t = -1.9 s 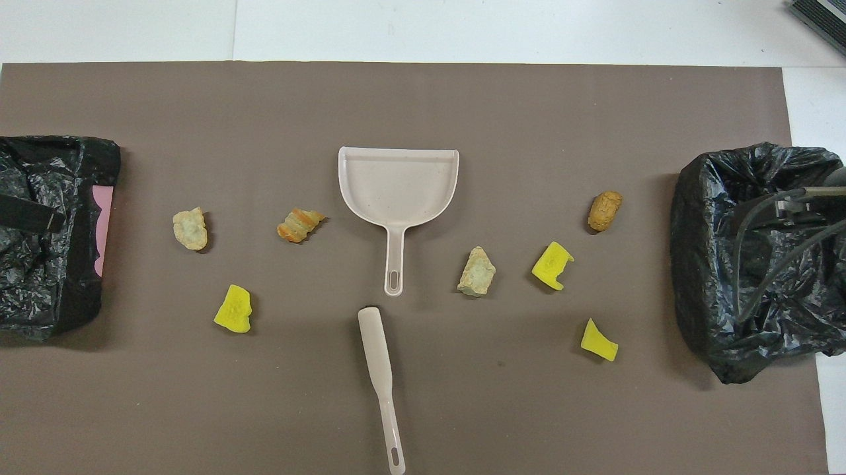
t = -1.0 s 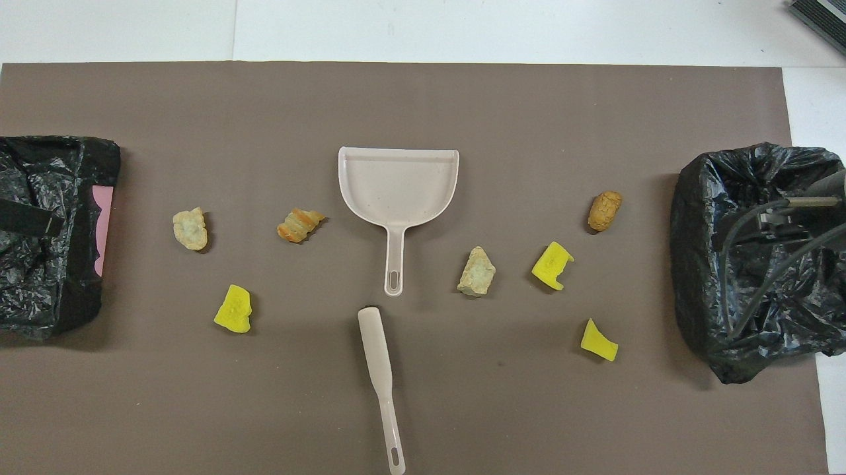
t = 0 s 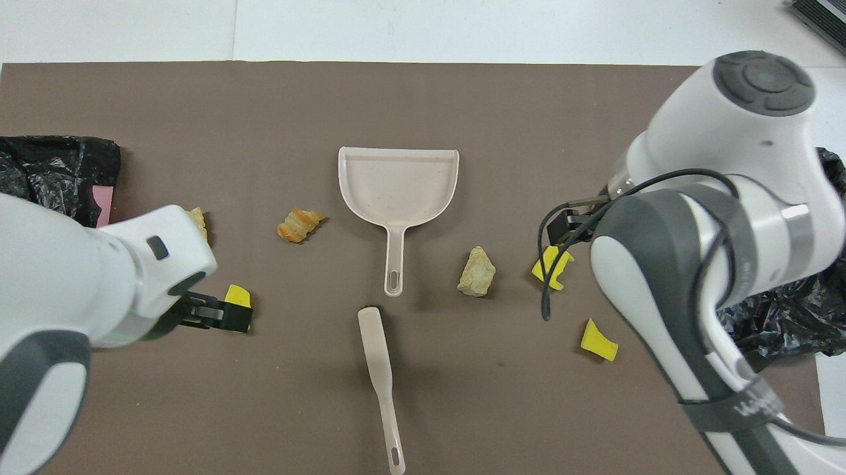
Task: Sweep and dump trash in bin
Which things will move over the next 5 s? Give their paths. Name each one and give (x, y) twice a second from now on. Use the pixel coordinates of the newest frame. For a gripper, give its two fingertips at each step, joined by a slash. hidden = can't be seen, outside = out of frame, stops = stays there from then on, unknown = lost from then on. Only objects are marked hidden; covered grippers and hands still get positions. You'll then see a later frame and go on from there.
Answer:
beige dustpan: (398, 195) (398, 195) (398, 195) (397, 196) (393, 196) (405, 181) (423, 160) (397, 206) (399, 241) (392, 257) (388, 261)
beige hand brush: (381, 385) (381, 385) (381, 385) (381, 385) (382, 385) (367, 369) (301, 317) (203, 269) (163, 260) (153, 253) (197, 251)
pale bread chunk: (190, 228) (190, 228) (190, 228) (190, 228) (190, 228) (190, 228) (190, 228) (190, 228) (190, 228) (192, 228) (230, 232)
robot's left gripper: (242, 320)/(174, 308) (339, 377)/(277, 371) (404, 426)/(347, 420) (422, 439)/(372, 436) (406, 437)/(383, 437) (389, 420)/(373, 421) (318, 358)/(302, 361) (216, 315)/(199, 318) (173, 305)/(156, 308) (172, 296)/(155, 298) (208, 295)/(192, 293)
robot's right gripper: (614, 237)/(556, 244) (510, 236)/(456, 237) (432, 242)/(381, 240) (413, 254)/(373, 254) (399, 257)/(382, 257) (427, 225)/(409, 225) (458, 212)/(441, 217) (468, 244)/(458, 257) (476, 252)/(472, 268) (462, 259)/(460, 275) (460, 260)/(459, 276)

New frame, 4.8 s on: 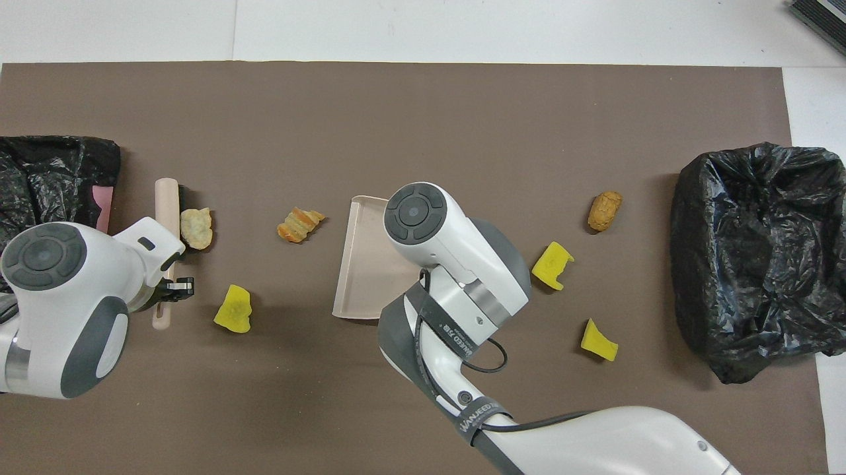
beige dustpan: (389, 260) (387, 262) (387, 263) (386, 263) (403, 277) stops
beige hand brush: (165, 251) (257, 262) (314, 282) (332, 294) (240, 313) (200, 331) (201, 340) (242, 337) (317, 324) (335, 318) (311, 313)
pale bread chunk: (196, 228) (291, 243) (336, 255) hidden hidden hidden hidden hidden hidden hidden hidden
striped croissant piece: (300, 226) (316, 222) (353, 236) (385, 281) (397, 293) stops
yellow sponge scrap: (234, 309) (234, 309) hidden hidden hidden (234, 309) (234, 309) (273, 302) (345, 291) (367, 281) (361, 273)
robot's left gripper: (190, 293)/(174, 293) (258, 306)/(244, 303) (323, 338)/(309, 334) (322, 347)/(308, 343) (245, 367)/(229, 367) (195, 391)/(178, 393) (219, 391)/(204, 394) (291, 380)/(276, 380) (343, 376)/(329, 376) (347, 367)/(332, 367) (315, 361)/(300, 362)
robot's right gripper: (461, 259)/(460, 276) (461, 260)/(459, 276) (464, 259)/(463, 275) (462, 259)/(461, 275) (477, 268)/(477, 284) stops

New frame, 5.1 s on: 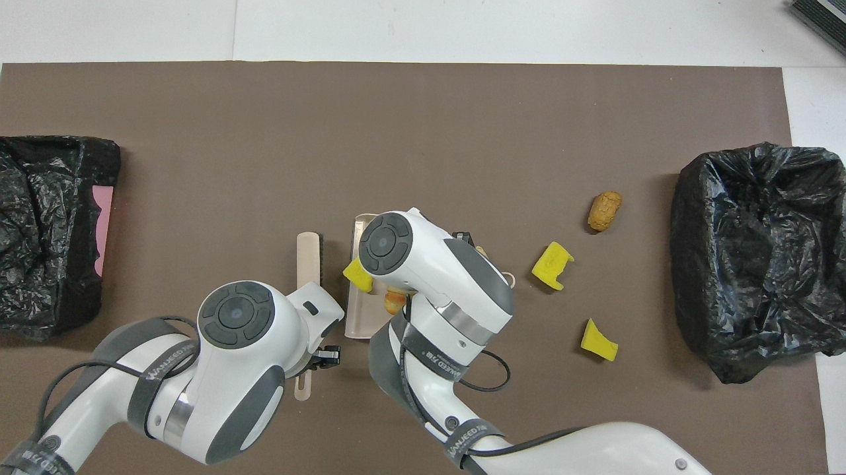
beige dustpan: (398, 277) (404, 251) (421, 226) (516, 194) (565, 191) (722, 212) (812, 221) (845, 236) hidden (802, 252) (686, 234)
beige hand brush: (307, 313) (295, 314) (301, 327) (364, 391) (376, 407) (383, 417) stops
pale bread chunk: hidden hidden (428, 197) (525, 166) (568, 163) (726, 181) (807, 187) (821, 219) (808, 253) stops
striped croissant piece: (398, 294) (406, 269) (422, 245) (515, 218) (562, 216) (724, 232) (806, 240) (814, 270) (773, 297) (771, 289) (771, 289)
yellow sponge scrap: (361, 272) (371, 240) (386, 214) (481, 187) (530, 185) (692, 205) (769, 214) (791, 237) (782, 252) (783, 253) hidden
robot's left gripper: (312, 361)/(297, 361) (308, 365)/(293, 366) (344, 405)/(329, 406) (382, 456)/(367, 457) (398, 474)/outside (401, 472)/(380, 474) (396, 391)/(342, 395) (295, 292)/(231, 287) (162, 247)/(87, 233) (91, 236)/(10, 217) (67, 241)/outside
robot's right gripper: (474, 269)/(473, 285) (487, 243)/(486, 260) (543, 211)/(541, 229) (633, 187)/(633, 206) (733, 186)/(736, 204) outside outside outside outside outside (781, 231)/(781, 251)

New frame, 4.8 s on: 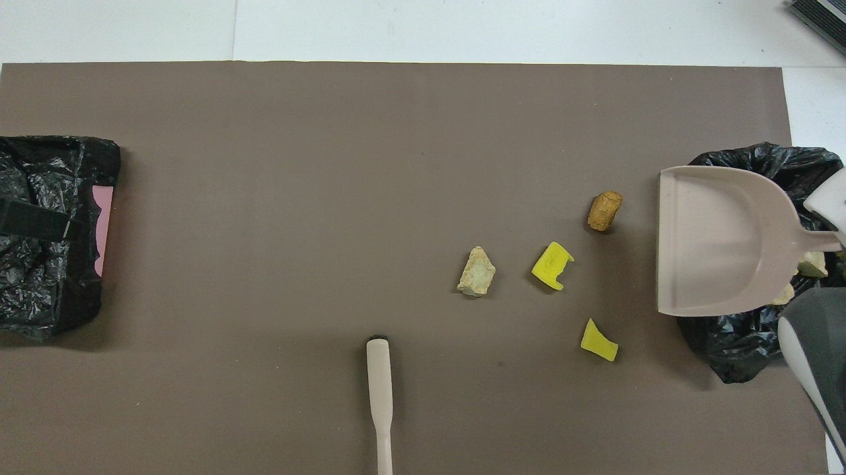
beige dustpan: (731, 240) (632, 226) (554, 211) (488, 200) (429, 204) (413, 210) (403, 215) stops
robot's left gripper: (71, 230)/outside (69, 246)/outside (67, 237)/outside (71, 240)/outside (70, 241)/outside (69, 241)/outside (69, 241)/outside (75, 243)/outside (76, 237)/outside (151, 220)/(78, 207) (293, 234)/(230, 224)
robot's right gripper: (842, 228)/(843, 249) (724, 236)/(721, 254) (623, 248)/(614, 263) (532, 270)/(517, 277) (440, 279)/(423, 281) (411, 282)/(390, 282) (421, 295)/(368, 297) (411, 382)/(355, 388) (406, 433)/(361, 439) (398, 452)/(367, 455) (392, 453)/(378, 453)

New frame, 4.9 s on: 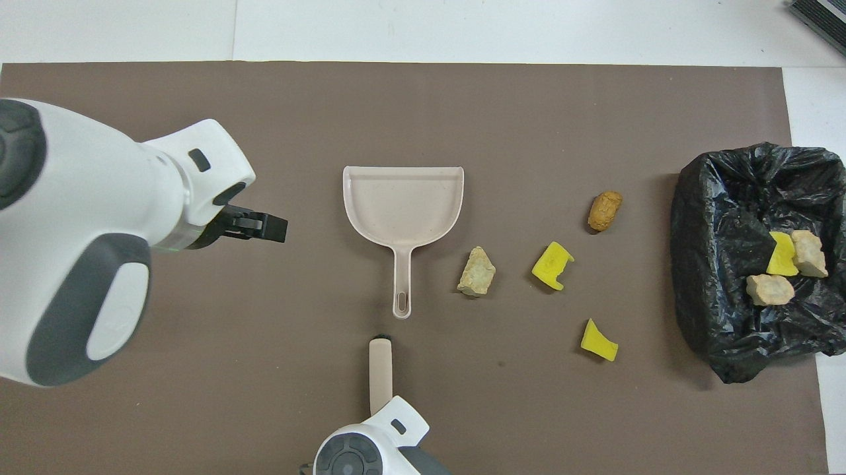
beige dustpan: (403, 215) (403, 215) (403, 215) (403, 215) (400, 213) (381, 200) (360, 196) (340, 221) (328, 249) (337, 257) (354, 268)
beige hand brush: (381, 417) (421, 404) (455, 391) (561, 314) (647, 249) (635, 242) (602, 252) (545, 269) (528, 287) (558, 302) (552, 318)
notched yellow sponge scrap: (551, 265) (551, 265) (551, 265) (551, 265) (551, 265) (551, 265) (551, 265) hidden hidden (531, 285) (533, 287)
brown nugget: (604, 210) (604, 210) (604, 210) (604, 210) (604, 210) (597, 213) (572, 223) (515, 233) (471, 240) stops
robot's left gripper: (277, 230)/(213, 220) (382, 250)/(325, 246) (422, 274)/(372, 271) (419, 280)/(376, 279) (411, 280)/(388, 281) (380, 268)/(363, 266) (306, 269)/(291, 260) (253, 266)/(244, 251) (246, 274)/(242, 257) (265, 282)/(262, 266) (280, 289)/(279, 272)
robot's right gripper: (390, 454)/(376, 454) (427, 444)/(412, 443) (498, 408)/(483, 405) (582, 346)/(567, 345) (670, 274)/(655, 277) (652, 265)/(638, 269) (591, 285)/(577, 288) (523, 308)/(510, 310) (532, 310)/(519, 312) (568, 346)/(553, 346) (570, 364)/(556, 363)

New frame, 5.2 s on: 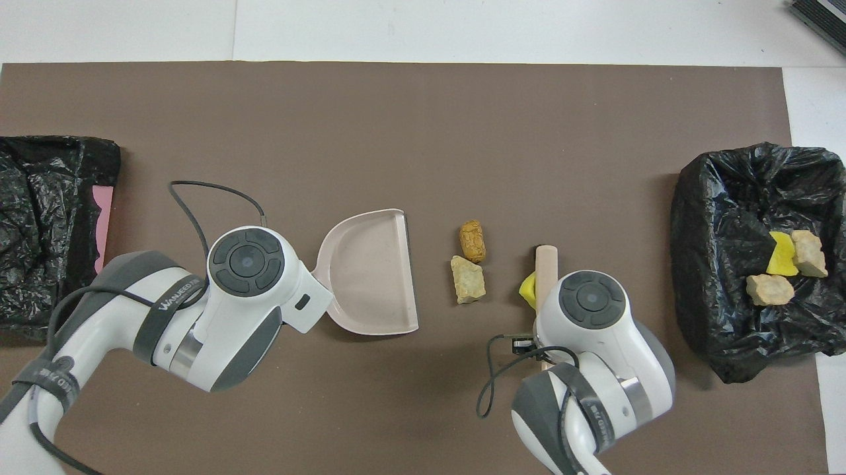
beige dustpan: (362, 274) (366, 278) (363, 280) (361, 279) (361, 277) (361, 277) (367, 293) stops
beige hand brush: (546, 323) (518, 316) (410, 321) (417, 330) (482, 334) (554, 351) (589, 386) (604, 402) (566, 381) (492, 339) (430, 334)
pale bread chunk with striped crust: (467, 280) (467, 280) (367, 282) (349, 278) (348, 277) (348, 277) (354, 291) (355, 293) (355, 293) (353, 293) (347, 290)
notched yellow sponge scrap: (534, 288) (506, 281) (391, 286) (370, 296) (386, 296) (386, 296) (393, 310) (394, 311) (393, 311) (392, 311) (378, 315)
small yellow sponge wedge: hidden hidden (598, 342) (598, 342) hidden hidden hidden (592, 336) (547, 315) (467, 275) (392, 272)
brown nugget: (472, 240) (472, 240) (389, 237) (374, 238) (371, 235) (370, 235) (379, 249) (380, 252) (380, 252) (378, 251) (372, 247)
robot's left gripper: (284, 292)/(282, 275) (288, 300)/(286, 283) (287, 300)/(285, 283) (285, 298)/(283, 281) (283, 297)/(280, 280) (285, 301)/(283, 284) (291, 311)/(290, 295) stops
robot's right gripper: (553, 354)/(540, 354) (475, 338)/(462, 338) (406, 357)/(394, 359) (416, 363)/(402, 365) (502, 373)/(487, 374) (574, 401)/(558, 399) (616, 451)/(601, 446) (610, 450)/(596, 445) (567, 410)/(553, 406) (491, 365)/(478, 364) (438, 366)/(425, 370)

